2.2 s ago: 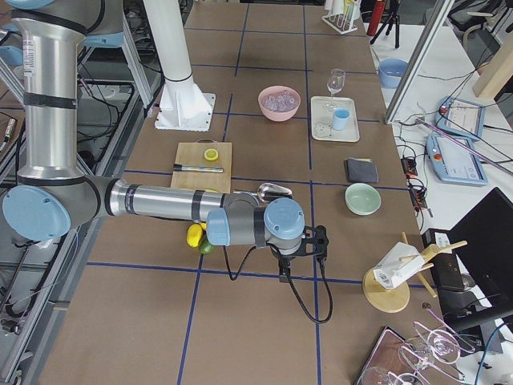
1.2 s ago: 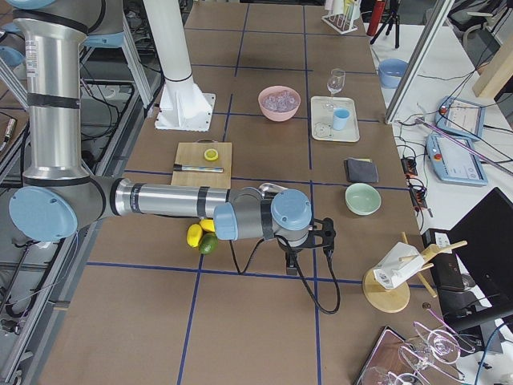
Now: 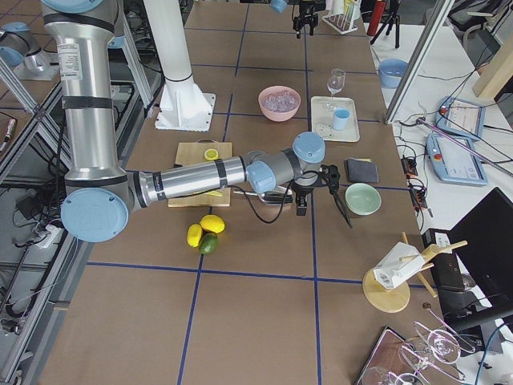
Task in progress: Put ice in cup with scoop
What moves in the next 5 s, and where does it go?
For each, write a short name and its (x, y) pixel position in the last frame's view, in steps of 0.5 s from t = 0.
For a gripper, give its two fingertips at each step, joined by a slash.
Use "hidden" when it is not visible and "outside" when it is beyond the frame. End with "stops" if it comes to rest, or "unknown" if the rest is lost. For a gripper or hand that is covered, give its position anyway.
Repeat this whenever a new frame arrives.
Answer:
metal scoop: (270, 193) (270, 193) (270, 193) (270, 193) (270, 193) (270, 194) (270, 195) (274, 191) (284, 180) (296, 166) (310, 148)
robot's left gripper: (310, 37)/(298, 40) (305, 49)/(290, 50) (295, 67)/(279, 64) (293, 68)/(276, 65) (291, 70)/(275, 66) stops
robot's right gripper: (298, 188)/(298, 211) (283, 172)/(282, 193) (267, 173)/(264, 193) (258, 175)/(255, 194) (253, 179)/(249, 197) (248, 184)/(245, 200) (246, 188)/(244, 199) (245, 192)/(244, 196) (257, 180)/(257, 184) (276, 172)/(278, 176) (287, 156)/(290, 160)

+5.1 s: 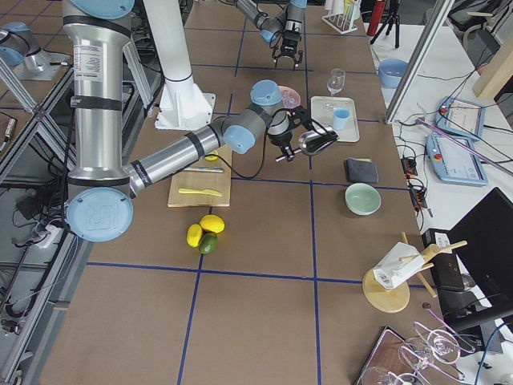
metal scoop: (313, 144) (310, 137) (307, 129) (304, 122) (297, 116) (290, 107) (286, 104) (282, 101) (280, 99) stops
robot's left gripper: (292, 72)/(276, 69) (292, 73)/(276, 69) (292, 73)/(275, 69) (291, 74)/(275, 71) (292, 80)/(275, 79) (284, 89)/(268, 88) (281, 93)/(265, 92) stops
robot's right gripper: (289, 154)/(291, 158) (296, 141)/(299, 144) (289, 141)/(293, 144) (289, 133)/(293, 134) (282, 127)/(287, 128) (280, 117)/(285, 118) (279, 115)/(284, 115) (278, 109)/(283, 109) (279, 102)/(284, 102) stops

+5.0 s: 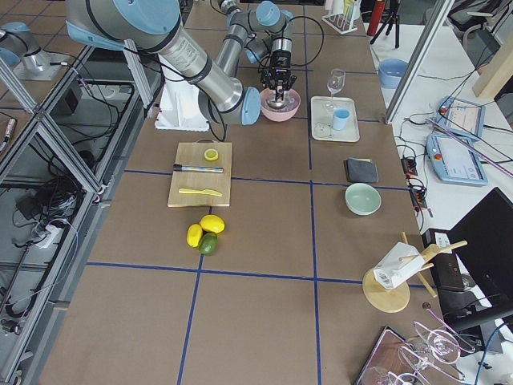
metal scoop: (277, 100) (275, 101) (275, 103) (276, 105) (277, 107) (278, 110) (280, 110) (283, 109) (290, 105) (297, 101) (311, 101)
robot's left gripper: (282, 95)/(265, 93) (282, 95)/(265, 93) (282, 95)/(265, 94) (282, 95)/(266, 94) (282, 95)/(266, 93) (282, 95)/(266, 93) (283, 94)/(267, 93) (284, 94)/(268, 92) (286, 92)/(270, 91) (292, 86)/(276, 86) (306, 72)/(291, 74)
robot's right gripper: (276, 101)/(281, 101) (274, 103)/(279, 103) (274, 109)/(279, 109) (276, 116)/(281, 116) (277, 124)/(281, 123) (278, 126)/(282, 126) (278, 127)/(283, 127) (279, 126)/(283, 126) (282, 122)/(287, 123) (290, 116)/(294, 116) (300, 115)/(305, 115)

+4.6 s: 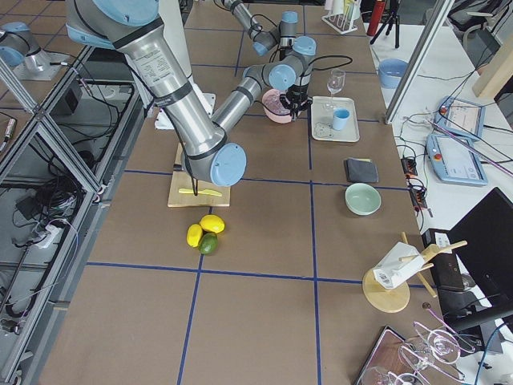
metal scoop: (297, 101) (313, 100) (326, 102) (335, 109) (340, 117) (334, 117) (328, 117) (329, 114) (331, 112) (333, 111) (334, 110)
robot's left gripper: (293, 85)/(277, 85) (308, 70)/(293, 72) (324, 41)/(312, 46) (329, 14)/(320, 22) (327, 3)/(320, 11) outside/(317, 7) outside/(314, 6) stops
robot's right gripper: (291, 115)/(295, 116) (302, 115)/(306, 116) (311, 120)/(315, 122) (319, 127)/(323, 130) (324, 131)/(328, 133) (319, 124)/(323, 126) (312, 123)/(316, 125) (313, 118)/(317, 120) (314, 118)/(318, 120) (317, 115)/(321, 117) (319, 113)/(323, 115)

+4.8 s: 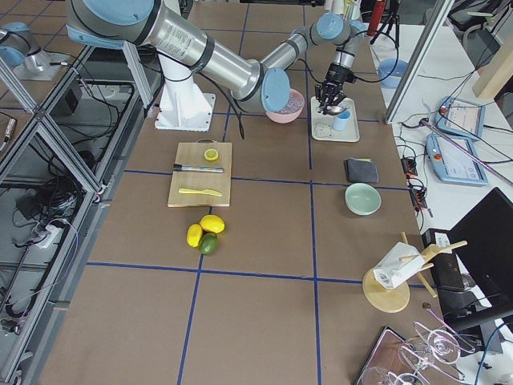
metal scoop: (334, 110) (335, 109) (335, 109) (330, 120) (327, 140) (320, 154) (310, 168) (293, 188) (284, 196) (280, 201) (278, 204)
robot's left gripper: outside/(313, 7) outside/(314, 7) outside/(313, 7) outside/(313, 7) (313, 0)/(309, 8) outside/(301, 6) outside/(297, 1) stops
robot's right gripper: (318, 114)/(322, 115) (319, 113)/(323, 115) (317, 114)/(322, 116) (312, 127)/(316, 129) (302, 146)/(305, 149) (287, 163)/(289, 166) (278, 193)/(279, 198) (267, 193)/(266, 197) (257, 196)/(256, 200) (250, 202)/(249, 207) (248, 199)/(246, 210)

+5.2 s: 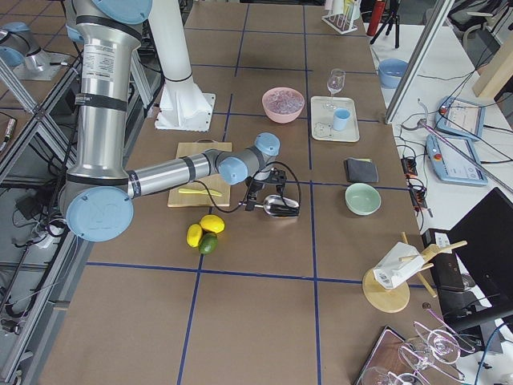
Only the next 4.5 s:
robot's left gripper: outside/(297, 1) outside outside outside outside stops
robot's right gripper: (250, 192)/(248, 210) (270, 187)/(271, 207) (276, 222)/(281, 247) (272, 243)/(277, 270) (269, 250)/(272, 279) (271, 252)/(272, 281) (272, 235)/(271, 264) (273, 235)/(272, 264) (273, 237)/(273, 266) (276, 238)/(276, 268)

